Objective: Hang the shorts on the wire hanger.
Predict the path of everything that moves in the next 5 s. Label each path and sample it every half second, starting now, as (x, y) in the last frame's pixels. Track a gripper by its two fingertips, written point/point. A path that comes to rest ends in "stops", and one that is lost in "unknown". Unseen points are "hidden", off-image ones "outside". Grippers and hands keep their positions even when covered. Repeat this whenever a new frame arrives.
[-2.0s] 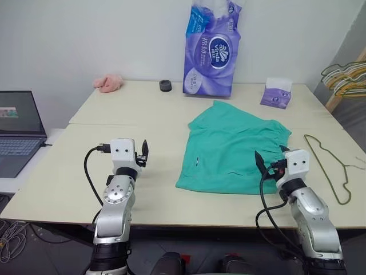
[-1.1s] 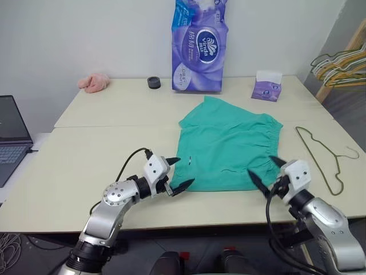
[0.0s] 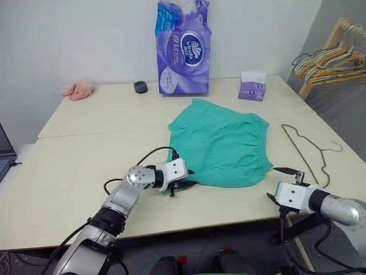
green shorts: (218, 146) (215, 144) (212, 146) (198, 172) (201, 179) (202, 184) (203, 189) (201, 190) stops
olive wire hanger: (310, 154) (305, 152) (305, 152) (305, 152) (305, 152) (304, 151) (304, 151) (301, 150) (303, 151) (283, 144) (255, 139)
left gripper: (194, 172)/(198, 182) (194, 175)/(196, 177) (192, 184)/(193, 187) (182, 230)/(183, 232) (183, 229)/(185, 234) (197, 185)/(204, 198) (212, 150)/(222, 171) (220, 149)/(228, 172) (223, 152)/(231, 176) (202, 133)/(214, 152) (182, 122)/(194, 136)
right gripper: (266, 192)/(273, 168) (255, 177)/(250, 156) (245, 165)/(243, 162) (244, 185)/(242, 183) (256, 198)/(257, 194) (282, 180)/(296, 173) (316, 162)/(339, 154) (311, 168)/(329, 158) (311, 174)/(319, 166) (299, 167)/(304, 161) (283, 155)/(284, 151)

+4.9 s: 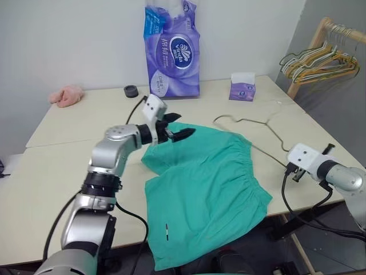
olive wire hanger: (262, 137) (227, 145) (218, 149) (219, 152) (220, 155) (227, 165) (232, 176) (234, 178) (252, 177) (292, 182) (295, 186)
left gripper: (182, 116)/(196, 129) (181, 150)/(188, 164) (184, 165)/(189, 177) (187, 170)/(190, 178) (190, 175)/(192, 179) (197, 180)/(198, 183) (198, 182)/(199, 185) (202, 177)/(202, 192) (192, 153)/(195, 174) (186, 144)/(191, 166) (187, 140)/(192, 163)
right gripper: (288, 156)/(290, 152) (262, 149)/(262, 146) (256, 153)/(258, 145) (258, 163)/(264, 146) (260, 172)/(270, 146) (253, 191)/(262, 165) (252, 194)/(254, 187) (251, 196)/(252, 194) (265, 200)/(266, 198) (296, 208)/(297, 206) (298, 213)/(299, 211)

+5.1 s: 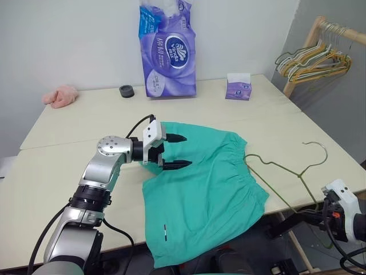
green shorts: (199, 190) (198, 188) (199, 188) (199, 187) (200, 187) (204, 186) (203, 188) (196, 188) (194, 191) stops
olive wire hanger: (293, 187) (273, 186) (294, 172) (285, 171) (271, 172) (265, 166) (252, 152) (225, 148) (217, 160) (214, 162) (215, 164)
left gripper: (187, 139)/(192, 163) (185, 133)/(191, 156) (188, 135)/(195, 158) (188, 135)/(195, 157) (185, 134)/(192, 156) (182, 132)/(190, 155) (179, 124)/(189, 146) (168, 101)/(179, 121) (185, 134)/(180, 160) (188, 145)/(185, 170) (184, 151)/(187, 167)
right gripper: (297, 214)/(298, 212) (282, 214)/(283, 212) (297, 197)/(298, 195) (289, 194)/(290, 192) (279, 194)/(280, 192) (275, 185)/(276, 183) (257, 172)/(259, 170) (233, 166)/(234, 163) (231, 172)/(232, 170) (230, 172)/(231, 170) (244, 178)/(248, 168)

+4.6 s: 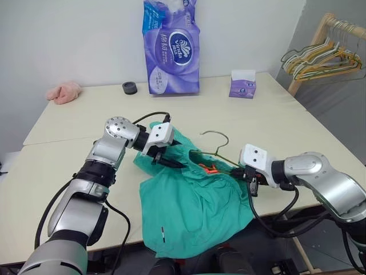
green shorts: (192, 191) (192, 193) (192, 195) (191, 195) (191, 194) (192, 194) (198, 196) (202, 197) stops
olive wire hanger: (214, 162) (215, 164) (216, 166) (214, 164) (211, 159) (209, 155) (207, 161) (206, 167) (205, 171) (203, 175) (204, 174)
left gripper: (182, 144)/(186, 167) (185, 153)/(187, 167) (187, 162)/(188, 168) (186, 164)/(187, 166) (185, 162)/(185, 164) (184, 159)/(184, 161) (180, 164)/(180, 166) (177, 169)/(177, 171) (174, 172)/(174, 174) (171, 174)/(171, 176) (175, 171)/(175, 173)
right gripper: (229, 173)/(230, 171) (247, 179)/(252, 167) (266, 184)/(274, 164) (264, 193)/(276, 174) (251, 194)/(261, 182) (238, 196)/(246, 191) (246, 194)/(249, 192) (252, 194)/(254, 192) (255, 195)/(256, 193) (257, 198)/(258, 195) (248, 193)/(250, 190)

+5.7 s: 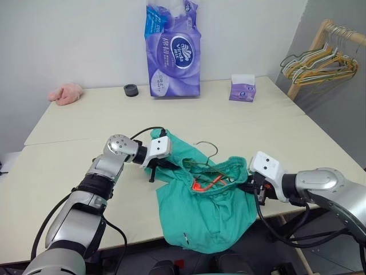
green shorts: (202, 194) (204, 194) (204, 195) (203, 196) (210, 196) (218, 197) (220, 198) (221, 198) (230, 194) (266, 179) (302, 164)
olive wire hanger: (205, 173) (207, 174) (208, 174) (209, 172) (214, 168) (221, 165) (224, 166) (227, 167) (230, 164) hidden hidden
left gripper: (180, 167)/(180, 169) (181, 168)/(181, 170) (182, 168)/(182, 170) (181, 162)/(183, 167) (180, 152)/(184, 164) (181, 150)/(183, 164) (180, 154)/(182, 165) (179, 157)/(180, 165) (186, 158)/(187, 165) (219, 149)/(221, 161) (251, 140)/(255, 157)
right gripper: (237, 186)/(240, 183) (239, 196)/(252, 180) (235, 199)/(248, 183) (231, 194)/(238, 186) (240, 190)/(242, 188) (249, 192)/(251, 189) (252, 193)/(254, 191) (255, 194)/(257, 192) (257, 192)/(259, 190) outside outside

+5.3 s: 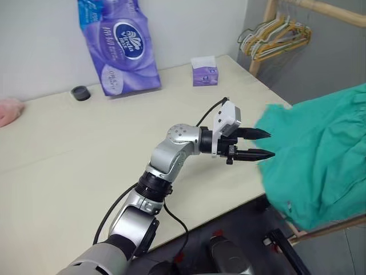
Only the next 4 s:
green shorts: (323, 155) (348, 152) (352, 158) (351, 173) (353, 185) (355, 198) (353, 172) (356, 167) (358, 160)
left gripper: (271, 135)/(275, 154) (299, 127)/(304, 149) (325, 119)/(329, 143) (320, 119)/(322, 143) (293, 123)/(295, 144) (265, 127)/(268, 146) (259, 128)/(263, 146) (221, 123)/(229, 136) (171, 117)/(185, 123)

